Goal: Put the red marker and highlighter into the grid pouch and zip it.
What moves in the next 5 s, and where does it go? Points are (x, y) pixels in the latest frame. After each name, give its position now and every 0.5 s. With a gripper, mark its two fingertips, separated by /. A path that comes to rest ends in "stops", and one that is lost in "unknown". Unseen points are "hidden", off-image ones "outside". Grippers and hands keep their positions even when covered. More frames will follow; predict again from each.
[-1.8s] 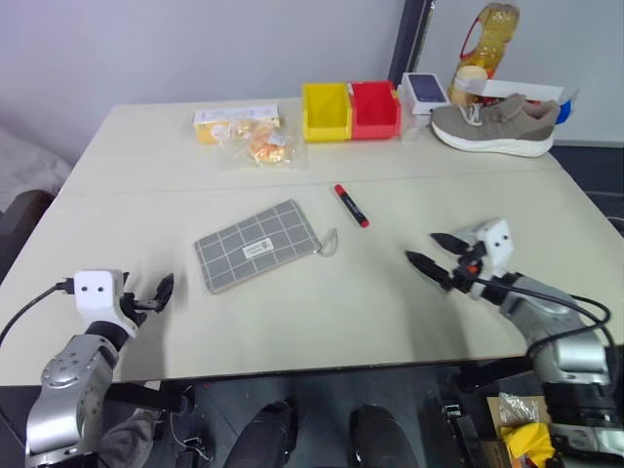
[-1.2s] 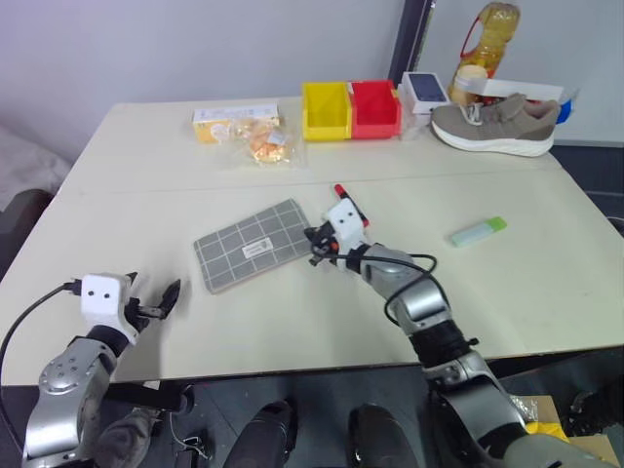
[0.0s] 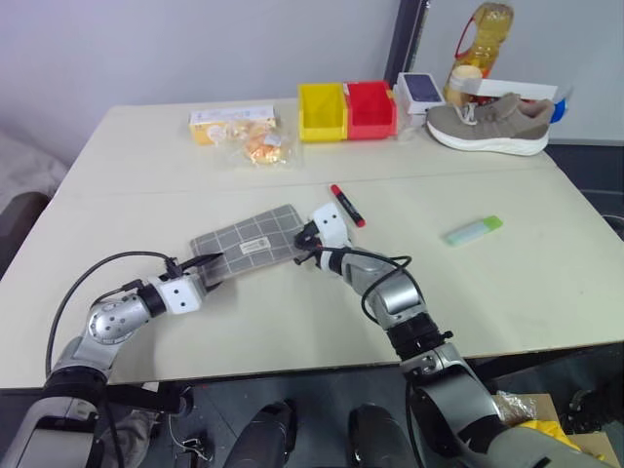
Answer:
gray grid pouch: (253, 244) (258, 240) (281, 229) (283, 230) (287, 230) (287, 224) (273, 209) (272, 206) (276, 207) (282, 213) (289, 219)
red and black marker: (352, 206) (352, 206) (352, 206) (352, 206) (352, 206) (352, 206) (353, 205) (357, 200) (365, 206) (359, 220) (353, 233)
left gripper: (223, 254)/(222, 282) (235, 257)/(231, 269) (254, 244)/(254, 253) (258, 248)/(258, 256) (267, 250)/(269, 256) (265, 242)/(267, 249) (243, 229)/(248, 235) (244, 227)/(248, 233) (248, 228)/(252, 234) (256, 233)/(260, 240) (264, 239)/(267, 247)
right gripper: (294, 243)/(295, 235) (305, 236)/(303, 228) (330, 235)/(355, 216) (335, 230)/(343, 224) (295, 245)/(299, 241) (283, 252)/(292, 244) (340, 229)/(363, 209) (356, 212)/(367, 203) (364, 213)/(371, 205) (356, 224)/(363, 215) (347, 236)/(354, 225)

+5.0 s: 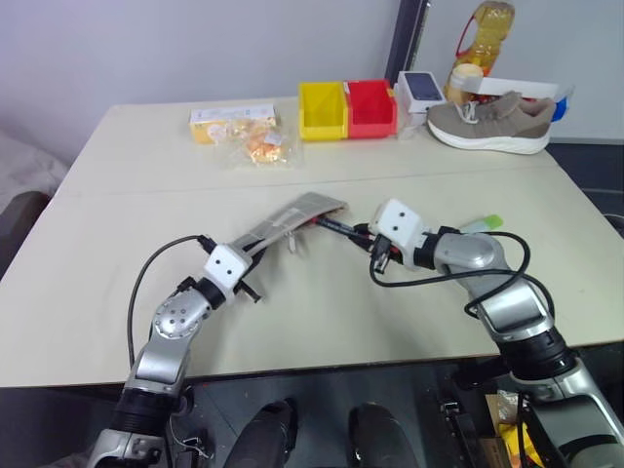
gray grid pouch: (289, 219) (301, 227) (309, 226) (309, 220) (311, 219) (311, 215) (312, 216) (325, 234) (329, 232) (339, 215) (345, 193)
red and black marker: (353, 233) (334, 234) (330, 228) (327, 222) (330, 219) (330, 214) (330, 214) hidden (351, 225) hidden (362, 186)
green highlighter: (479, 232) (479, 232) (479, 232) (462, 219) (434, 198) (377, 213) (374, 225) (362, 245) (349, 237) (350, 214) (358, 189)
left gripper: (264, 239)/(267, 247) (275, 243)/(277, 251) (281, 242)/(283, 251) (282, 238)/(285, 247) (282, 235)/(285, 243) (279, 229)/(283, 237) (280, 230)/(284, 238) (300, 245)/(299, 255) (303, 245)/(303, 255) (298, 222)/(305, 228) (302, 206)/(310, 210)
right gripper: (347, 236)/(354, 225) (377, 233)/(394, 219) (422, 219)/(452, 202) (441, 215)/(464, 202) (424, 207)/(440, 196) (375, 224)/(388, 208) (374, 236)/(385, 220) (366, 254)/(367, 237) (357, 253)/(365, 211) (351, 230)/(372, 190) (327, 222)/(349, 207)

